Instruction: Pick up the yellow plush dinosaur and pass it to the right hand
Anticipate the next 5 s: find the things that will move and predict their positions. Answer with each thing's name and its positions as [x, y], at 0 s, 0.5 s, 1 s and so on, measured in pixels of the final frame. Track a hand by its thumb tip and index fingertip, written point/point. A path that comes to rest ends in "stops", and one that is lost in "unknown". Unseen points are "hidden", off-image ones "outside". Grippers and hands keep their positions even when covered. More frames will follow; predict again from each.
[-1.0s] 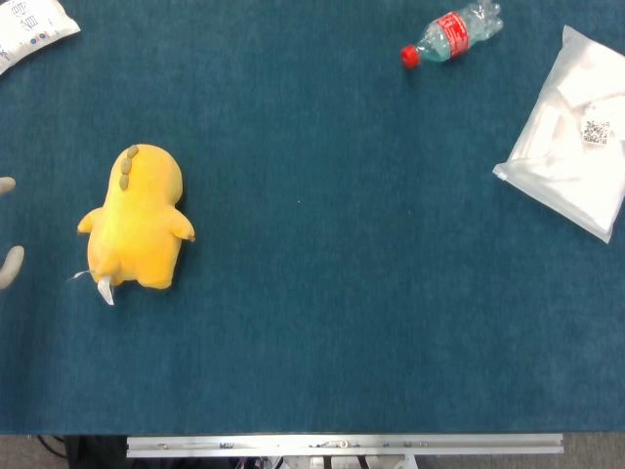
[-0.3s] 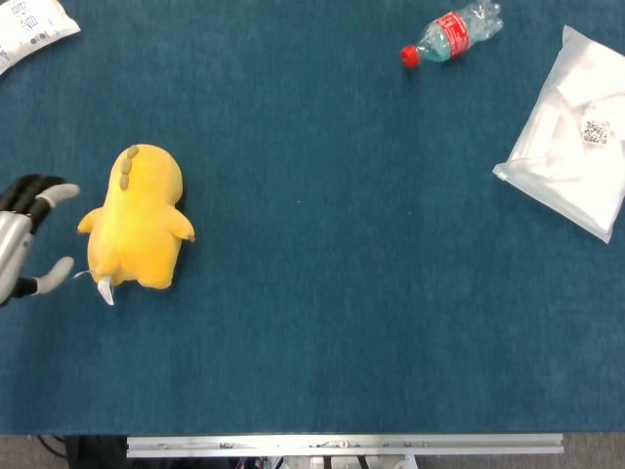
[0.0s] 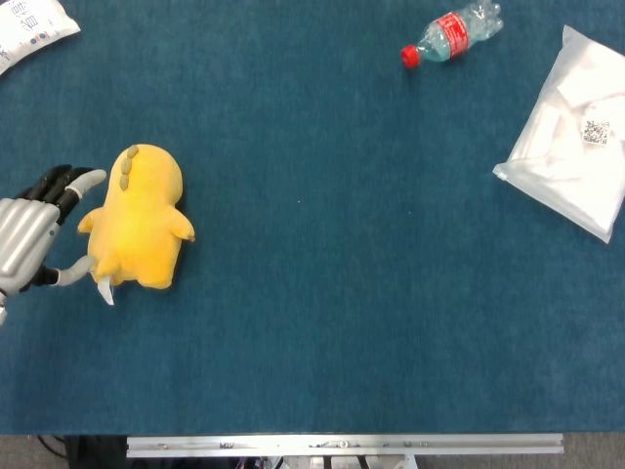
yellow plush dinosaur: [137, 220] [144, 221] [137, 220] [135, 218] [126, 203] [111, 194] [118, 208] [137, 206] [138, 193] [179, 187] [248, 199]
left robot hand: [91, 260]/[103, 175] [146, 263]/[139, 167] [163, 254]/[143, 161] [155, 272]/[134, 177] [131, 257]/[116, 163] [93, 245]/[73, 145] [99, 267]/[73, 171] [120, 263]/[107, 168] [120, 244]/[109, 167] [155, 241]/[151, 158] [213, 256]/[221, 164]

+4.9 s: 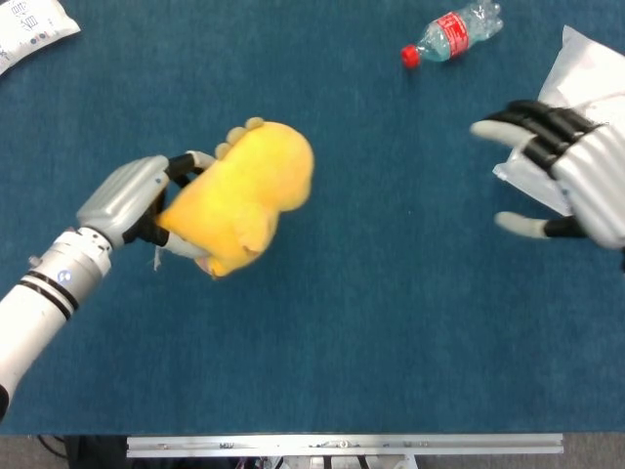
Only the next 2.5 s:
yellow plush dinosaur: [241, 197] [276, 203] [293, 220] [296, 228] [300, 217] [303, 210]
left robot hand: [206, 254]/[214, 163] [238, 263]/[249, 166] [255, 283]/[268, 184] [259, 286]/[270, 184] [240, 265]/[257, 162] [228, 252]/[250, 149]
right robot hand: [499, 219]/[474, 128] [408, 224]/[365, 142] [359, 222]/[311, 143] [342, 221]/[296, 163] [359, 216]/[317, 156] [369, 213]/[329, 152]

